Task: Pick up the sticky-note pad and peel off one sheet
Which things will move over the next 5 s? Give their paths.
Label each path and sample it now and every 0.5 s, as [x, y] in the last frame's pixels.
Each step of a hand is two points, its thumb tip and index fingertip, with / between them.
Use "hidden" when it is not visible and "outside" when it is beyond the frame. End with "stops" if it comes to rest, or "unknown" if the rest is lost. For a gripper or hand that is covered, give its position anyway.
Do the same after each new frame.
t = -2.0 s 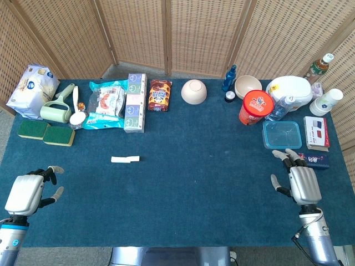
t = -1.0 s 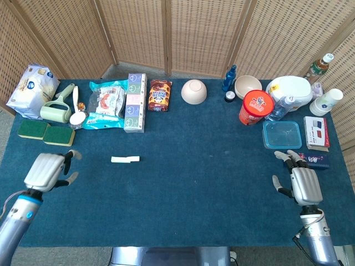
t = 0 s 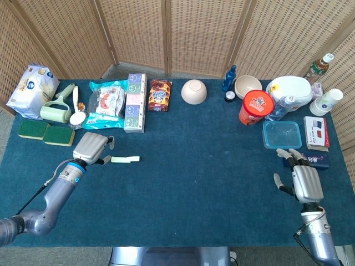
pale green sticky-note pad: [121, 160] [121, 160] [121, 160] [121, 160] [121, 159] [121, 159] [120, 159] [119, 157] [123, 156] [130, 161] [138, 162]
pale green sticky-note sheet: [133, 159] [133, 159] [133, 159] [133, 159] [133, 159] [133, 159] [132, 161] [131, 158] [135, 159] [143, 166] [152, 168]
left robot hand: [110, 157]/[112, 148] [109, 161]/[112, 152] [115, 163]/[116, 155] [115, 163]/[116, 157] [115, 162]/[115, 156] [115, 161]/[115, 156] [115, 161]/[115, 156] [114, 159]/[115, 154] [118, 158]/[119, 153] [125, 162]/[126, 157] [133, 163]/[135, 158]
right robot hand: [276, 174]/[277, 150] [276, 175]/[278, 150] [278, 176]/[280, 151] [281, 177]/[284, 151] [283, 177]/[286, 152] [283, 178]/[288, 152] [284, 178]/[289, 153] [283, 177]/[287, 152] [271, 176]/[274, 150] [250, 174]/[250, 146] [230, 169]/[228, 143]

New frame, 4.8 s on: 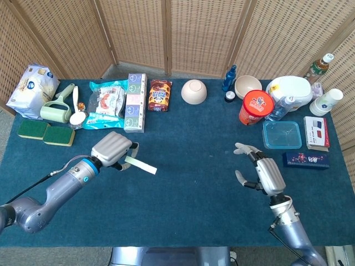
pale green sticky-note pad: [136, 162] [142, 162] [146, 161] [150, 159] [154, 159] [159, 160] [165, 160] [167, 160] stops
pale green sticky-note sheet: [149, 168] [156, 169] [160, 167] [164, 165] [168, 165] [173, 166] [179, 166] [182, 165] stops
left robot hand: [130, 163]/[132, 158] [137, 163]/[139, 158] [141, 161]/[143, 156] [144, 160]/[146, 155] [149, 160]/[150, 155] [153, 161]/[155, 156] [159, 161]/[161, 156] [162, 160]/[164, 155] stops
right robot hand: [237, 171]/[236, 144] [219, 166]/[215, 142] [207, 168]/[201, 150] [200, 168]/[195, 158] [193, 170]/[188, 160] [187, 171]/[182, 161] [188, 169]/[183, 160] [188, 171]/[183, 161] [188, 171]/[184, 163] stops

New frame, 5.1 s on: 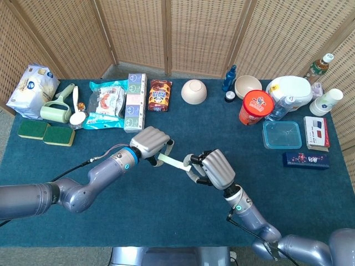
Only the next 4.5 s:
pale green sticky-note pad: [169, 161] [170, 161] [168, 160] [162, 159] [152, 156] [139, 156] [130, 158] [129, 165] [131, 169] [131, 169]
pale green sticky-note sheet: [183, 166] [183, 166] [184, 166] [187, 167] [191, 166] [200, 178] [205, 187] stops
left robot hand: [164, 161]/[165, 156] [164, 161]/[166, 156] [163, 161]/[165, 156] [156, 160]/[158, 154] [146, 157]/[148, 152] [133, 158]/[135, 152] [125, 160]/[126, 155] [119, 162]/[124, 149] [103, 159]/[109, 139] [65, 172]/[65, 150]
right robot hand: [187, 170]/[185, 165] [187, 170]/[186, 167] [187, 170]/[187, 167] [190, 169]/[190, 166] [195, 168]/[195, 165] [206, 167]/[201, 154] [216, 165]/[209, 143] [221, 163]/[215, 138] [227, 158]/[222, 132] [245, 160]/[242, 133]

